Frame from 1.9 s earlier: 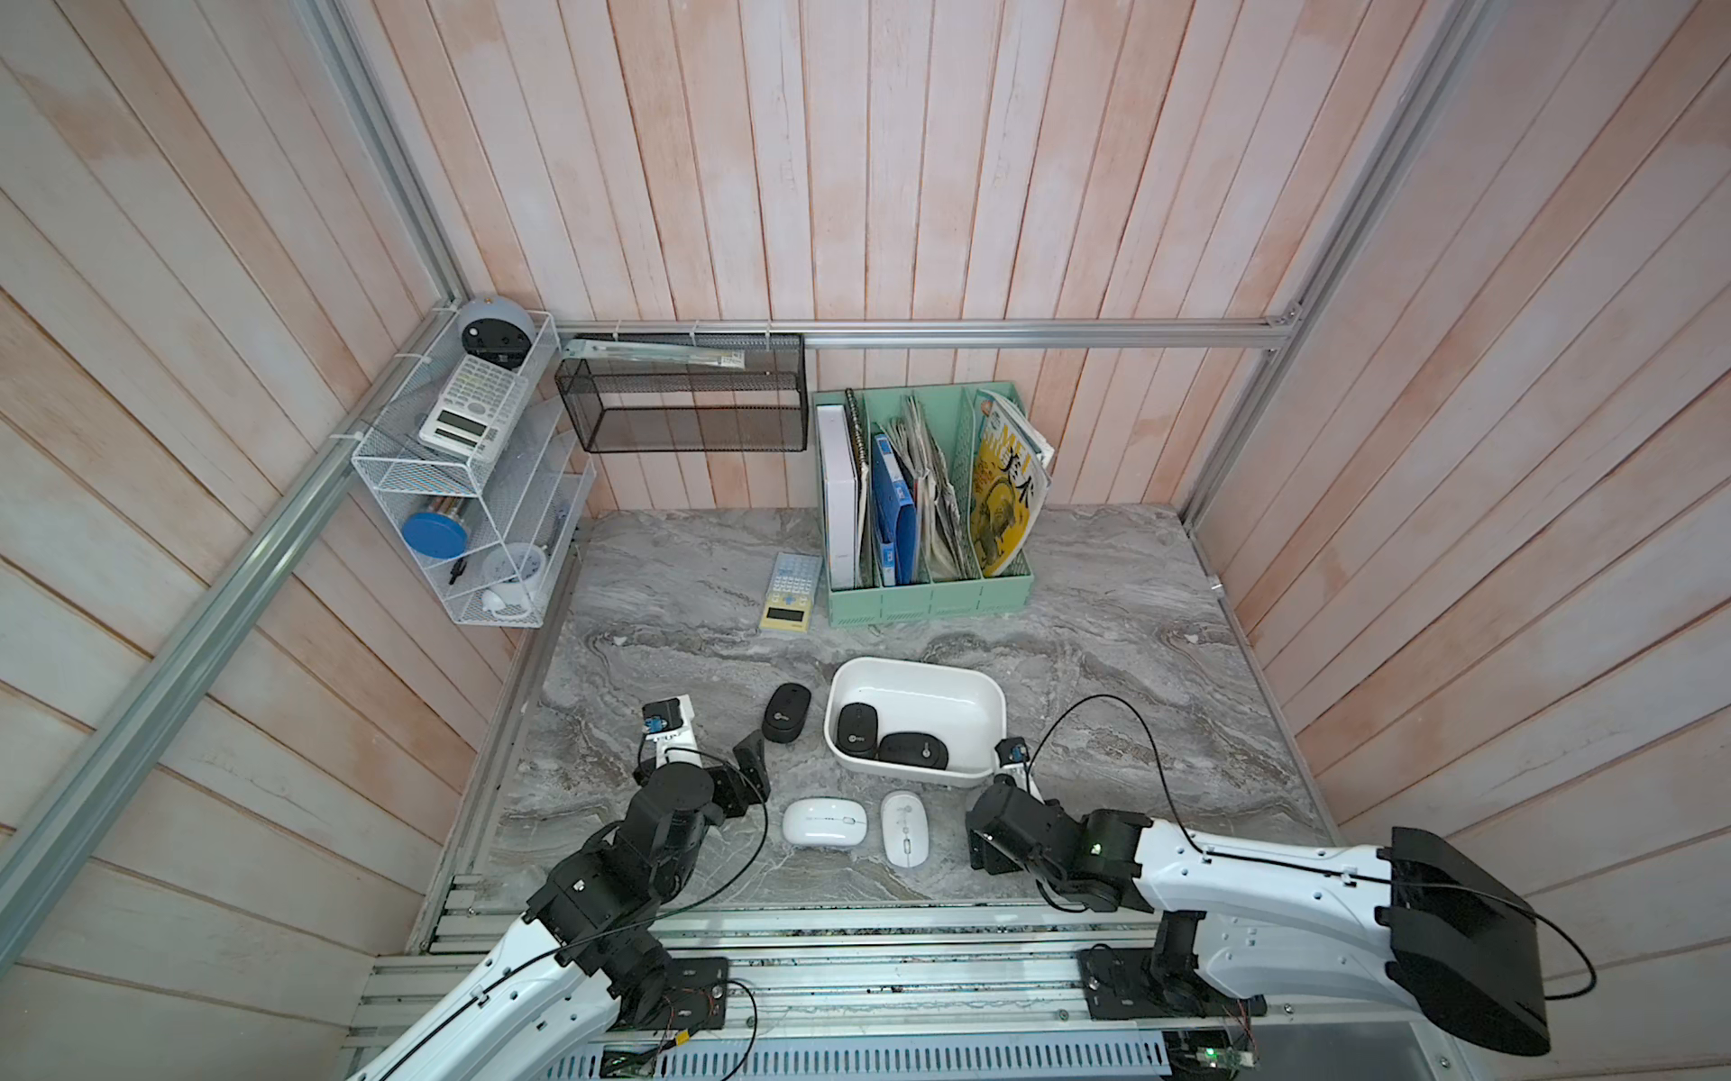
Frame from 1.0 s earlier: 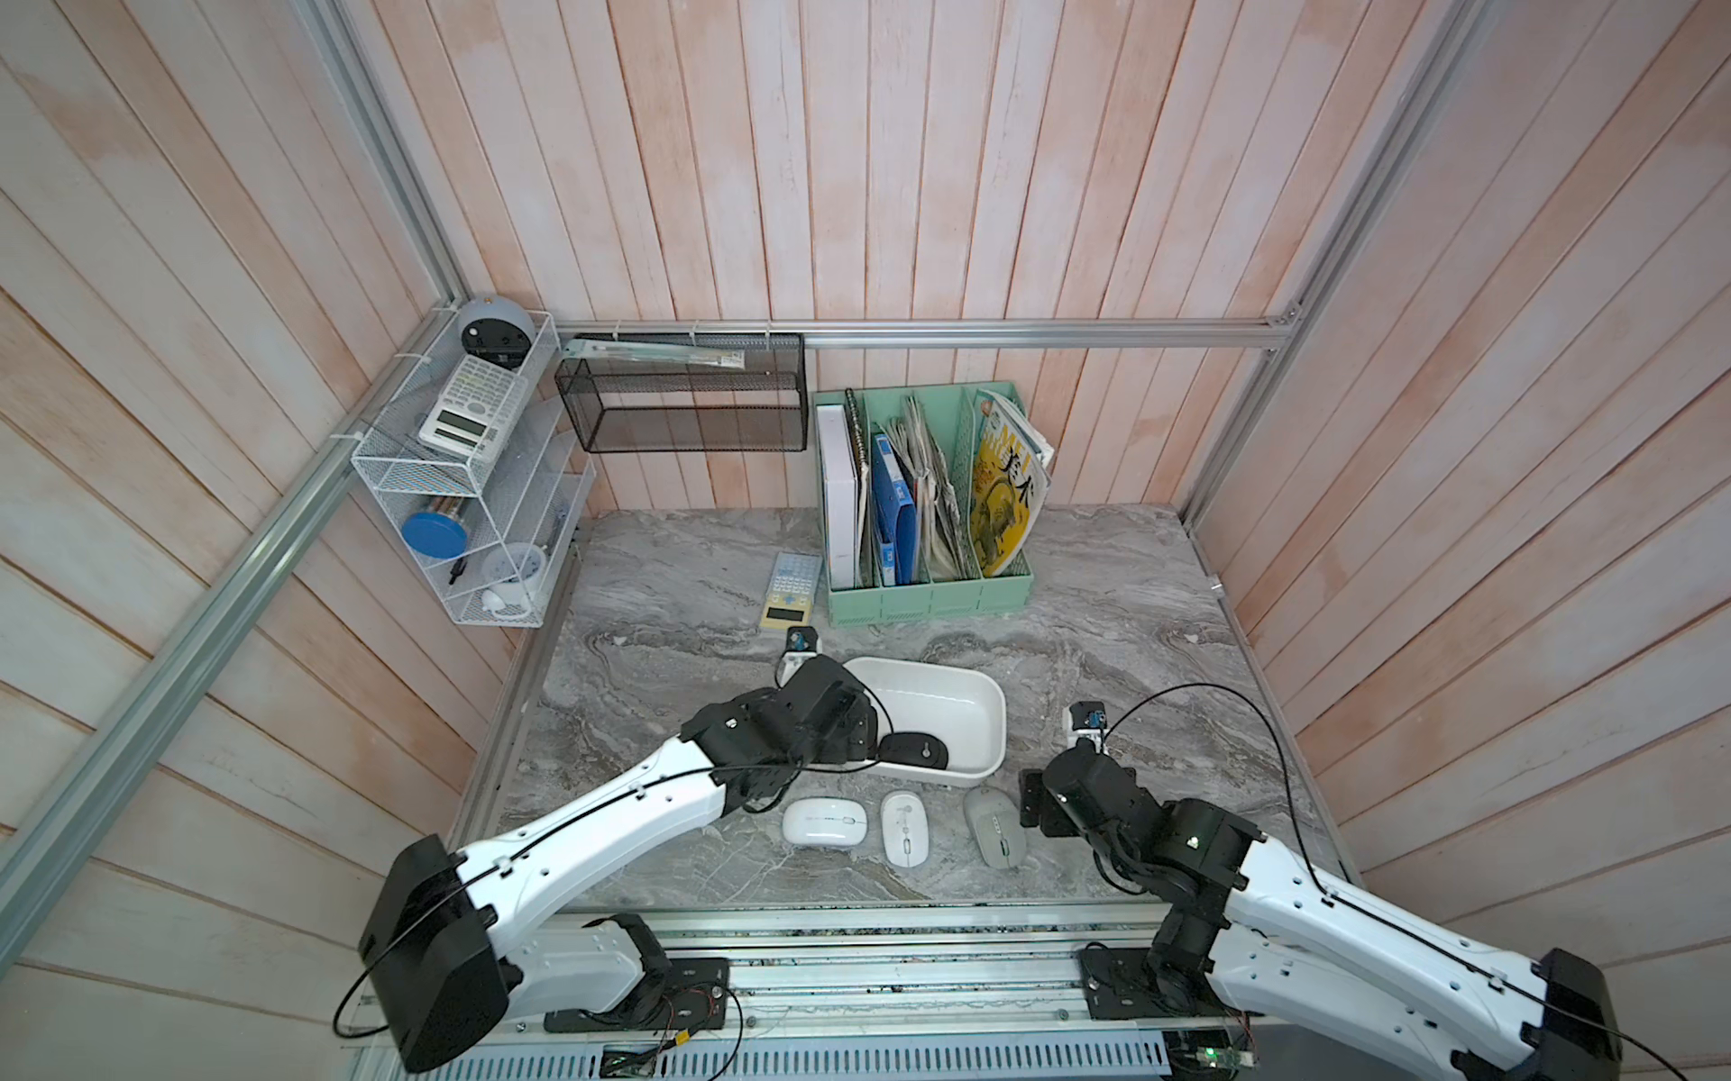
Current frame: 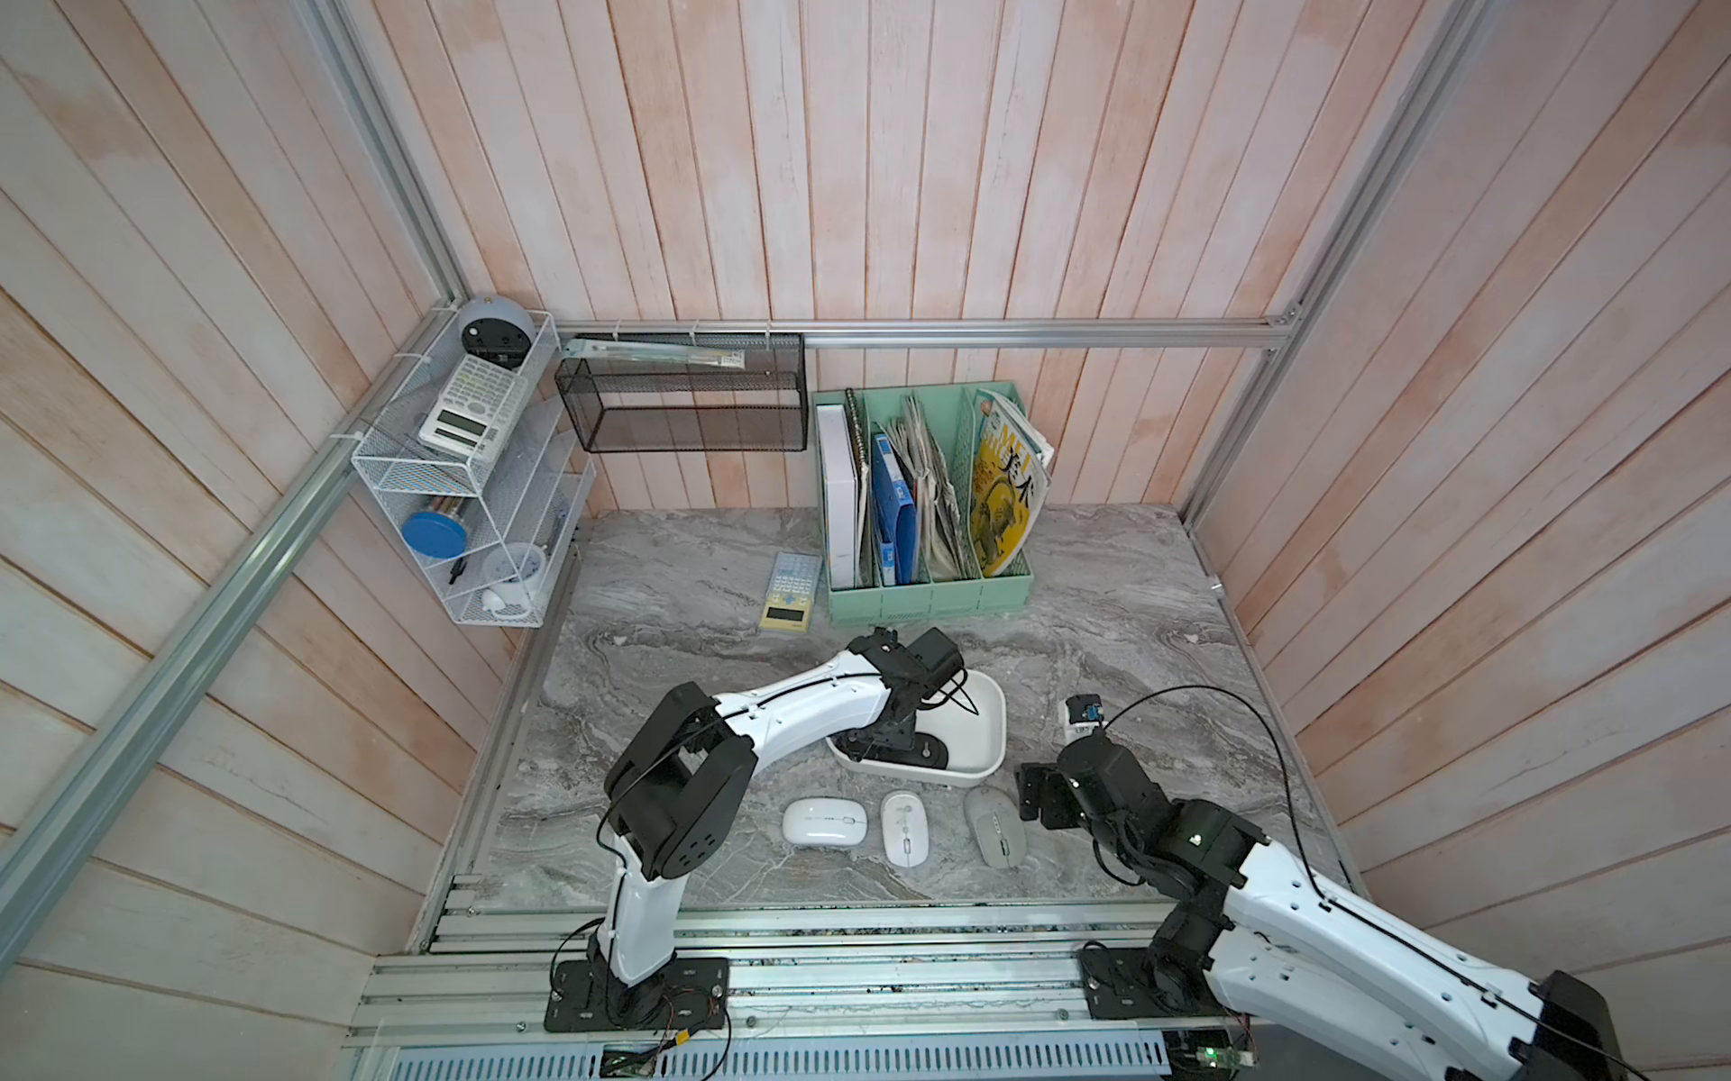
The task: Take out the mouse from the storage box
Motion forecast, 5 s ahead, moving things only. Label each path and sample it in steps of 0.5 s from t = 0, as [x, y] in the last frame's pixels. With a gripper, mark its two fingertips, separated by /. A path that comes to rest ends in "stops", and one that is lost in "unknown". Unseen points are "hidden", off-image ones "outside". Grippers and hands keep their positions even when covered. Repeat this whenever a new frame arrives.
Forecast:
black computer mouse: [855, 730] [863, 732] [874, 732] [880, 732] [883, 732] [884, 732] [880, 730] [901, 743] hidden [1057, 770] [1046, 764]
black computer mouse: [912, 751] [922, 751] [939, 754] [950, 754] [955, 754] [955, 754] [955, 754] [955, 754] hidden hidden hidden
left gripper: [841, 746]/[893, 746] [852, 746]/[898, 749] [865, 748]/[906, 749] [865, 747]/[906, 751] [865, 744]/[906, 750] [865, 740]/[906, 748] [859, 740]/[902, 746] [884, 752]/[927, 754] [960, 761]/[1006, 758] [1035, 778]/[1081, 781] [1024, 772]/[1070, 775]
right gripper: [1022, 816]/[1020, 765] [1022, 819]/[1020, 768] [1022, 819]/[1017, 768] [1022, 819]/[1017, 768] [1023, 819]/[1018, 768] [1026, 819]/[1021, 767] [1036, 817]/[1035, 765] [1058, 789]/[1067, 737] [1105, 784]/[1127, 734] [1134, 795]/[1161, 752] [1139, 802]/[1164, 759]

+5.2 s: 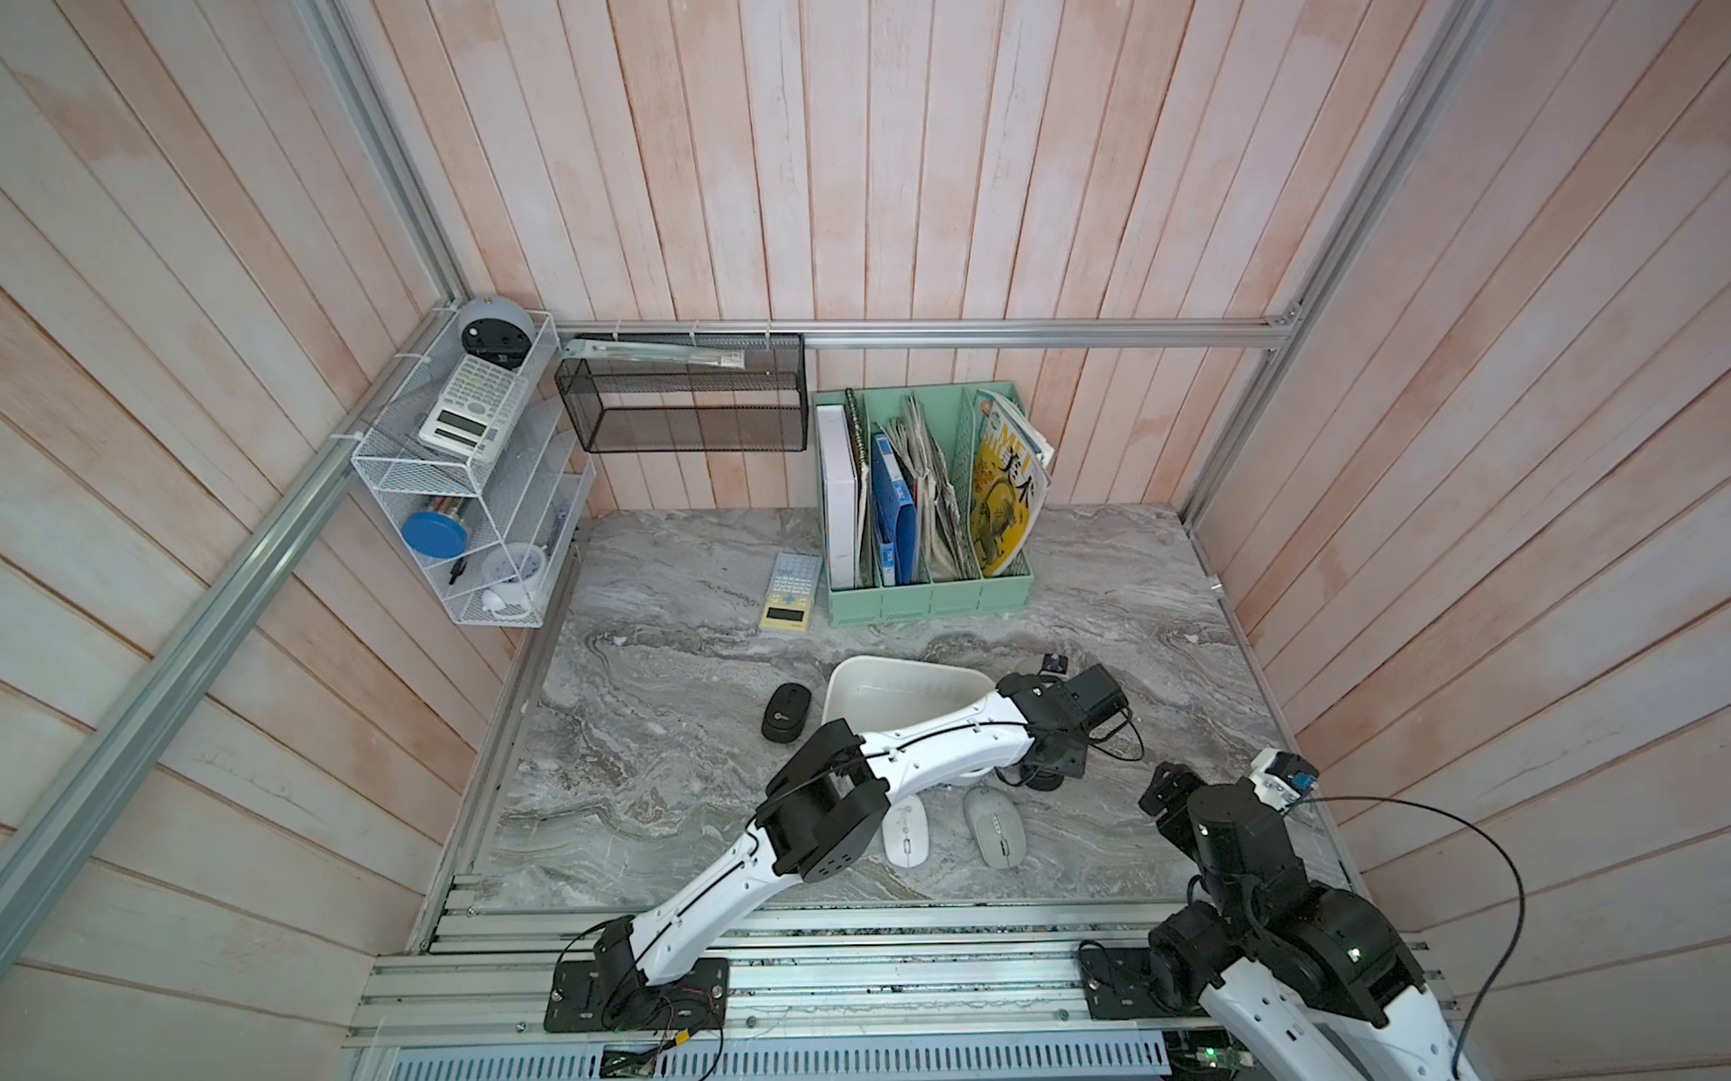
left gripper: [1020, 770]/[1066, 773] [1012, 762]/[1074, 765] [906, 738]/[968, 743] [741, 713]/[838, 719] [707, 723]/[808, 719] [673, 733]/[777, 719] [646, 740]/[752, 719] stops
right gripper: [1141, 805]/[1166, 762] [1139, 805]/[1163, 762] [1101, 792]/[1120, 743] [1025, 757]/[1028, 705] [988, 757]/[1004, 719] [952, 757]/[980, 732] [922, 756]/[960, 743] [922, 755]/[960, 741] [922, 754]/[960, 739] [923, 752]/[959, 740] [914, 735]/[955, 727]

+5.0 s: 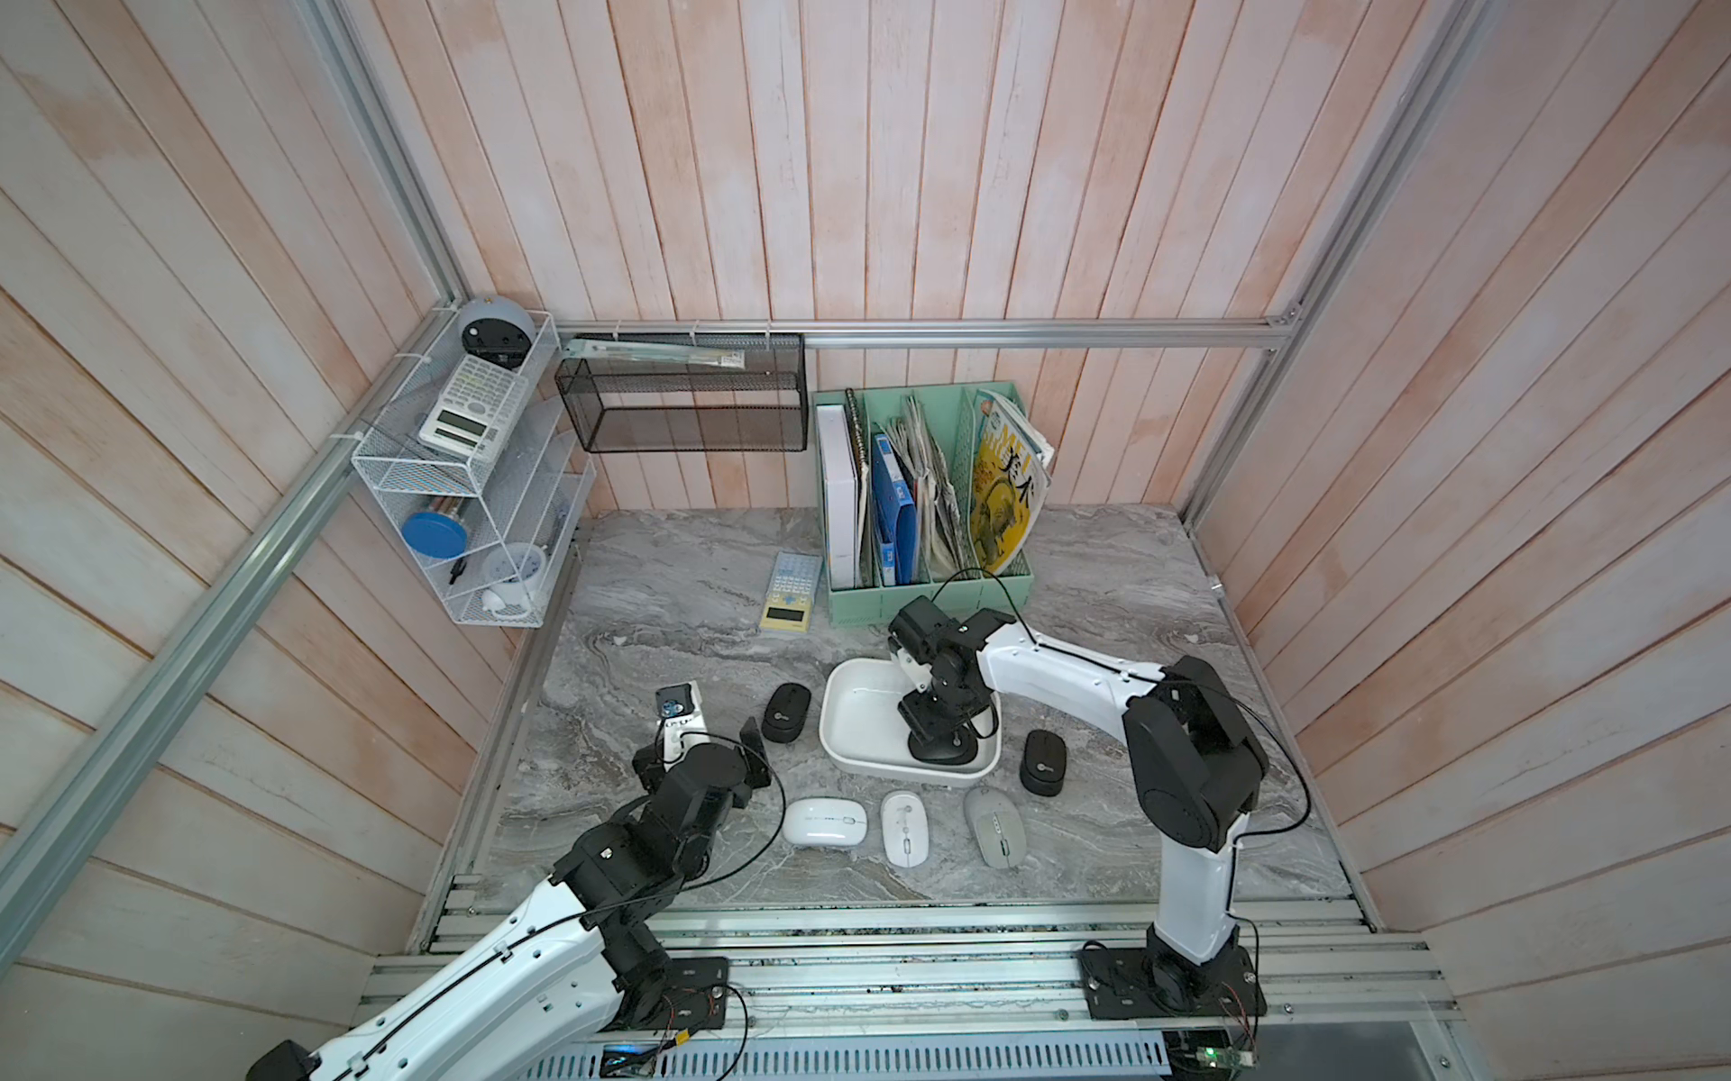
black computer mouse: [944, 746] [941, 746] [944, 743] [921, 720] [911, 727] [906, 730] [898, 730] [895, 732] [895, 732] [931, 700] [1004, 668]
right gripper: [914, 735]/[955, 727] [914, 732]/[955, 727] [919, 750]/[962, 740] [897, 729]/[943, 720] [892, 733]/[935, 719] [890, 735]/[931, 721] [882, 735]/[922, 722] [879, 738]/[920, 724] [879, 738]/[920, 724] [914, 707]/[952, 691] [987, 676]/[1028, 666]

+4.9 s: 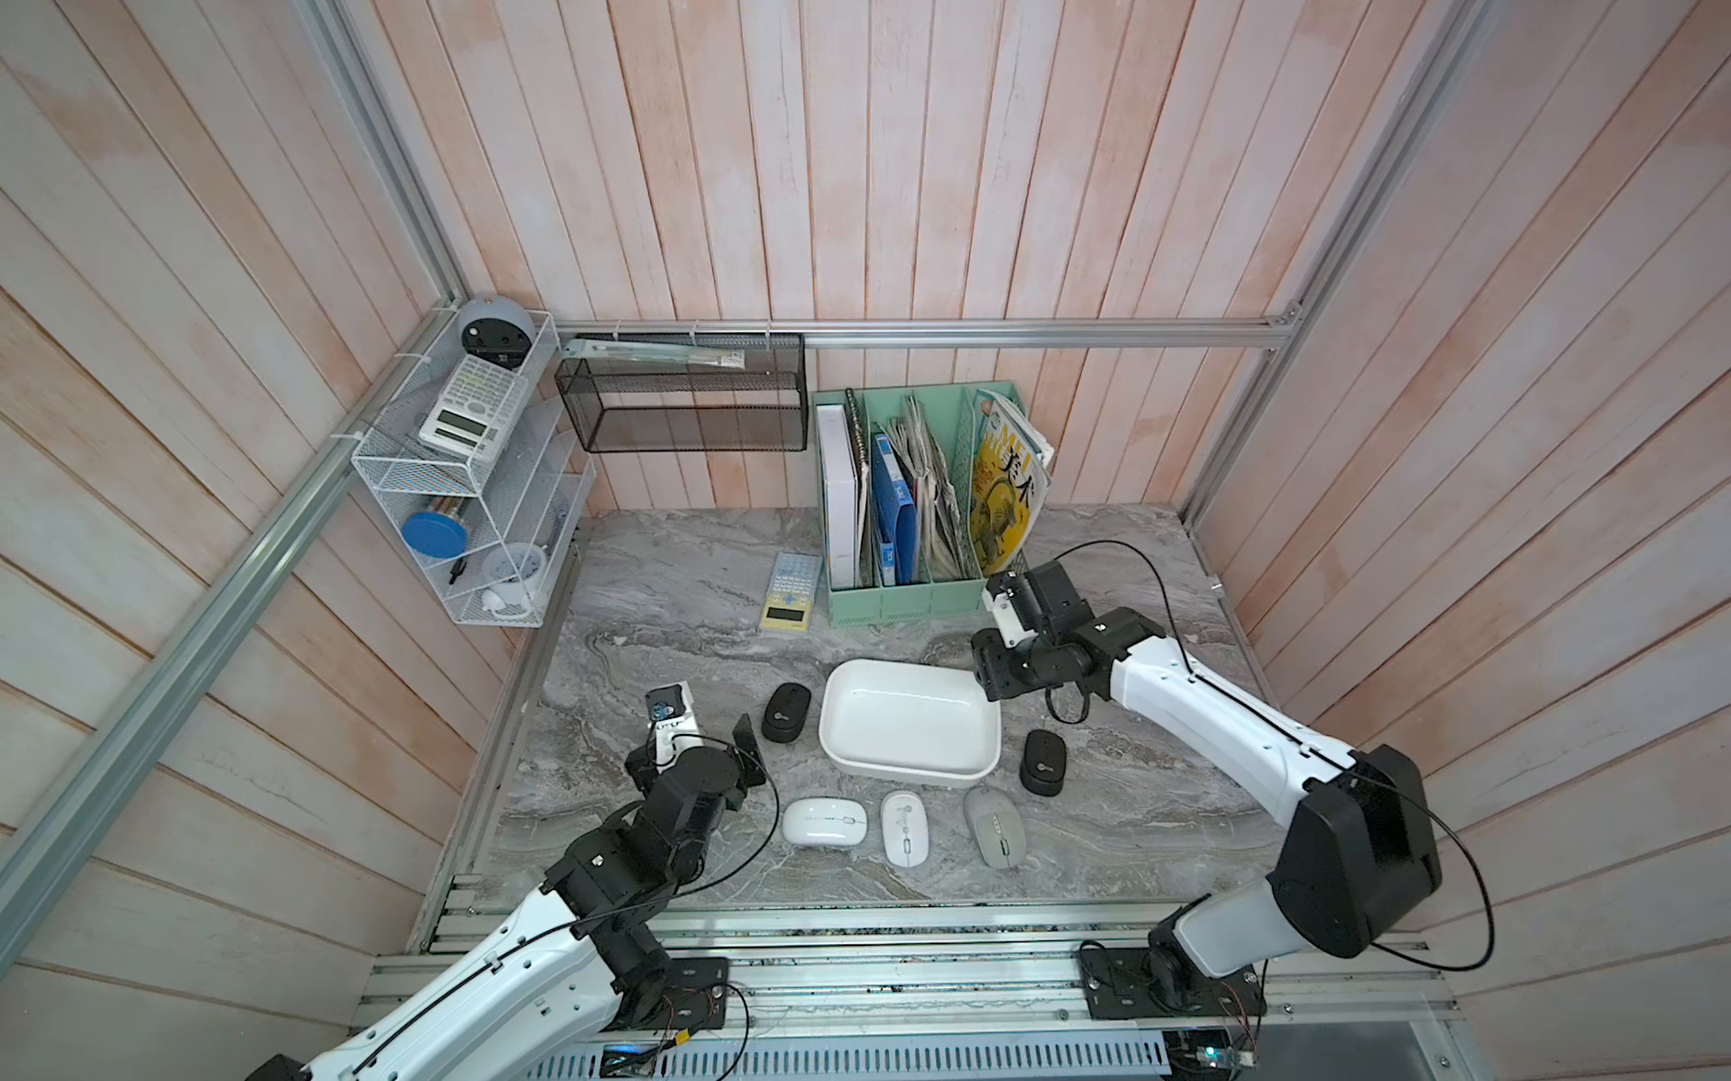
black computer mouse: [995, 665] [1028, 675] [1031, 683] stops
left gripper: [638, 740]/[747, 713] [638, 740]/[747, 713] [638, 740]/[747, 713] [638, 740]/[747, 713] [638, 740]/[747, 713] [628, 746]/[736, 715] [626, 747]/[730, 709] [590, 692]/[679, 652] [584, 667]/[670, 634] [589, 682]/[671, 655] [592, 676]/[671, 649]
right gripper: [979, 673]/[1020, 662] [1010, 685]/[1050, 676] [1012, 692]/[1055, 683] [1007, 694]/[1057, 689] [1006, 682]/[1057, 672] [1049, 703]/[1070, 667] [1077, 737]/[1082, 682] [1085, 741]/[1093, 682] [1091, 738]/[1101, 678] [1078, 740]/[1089, 683] [1066, 728]/[1080, 676]

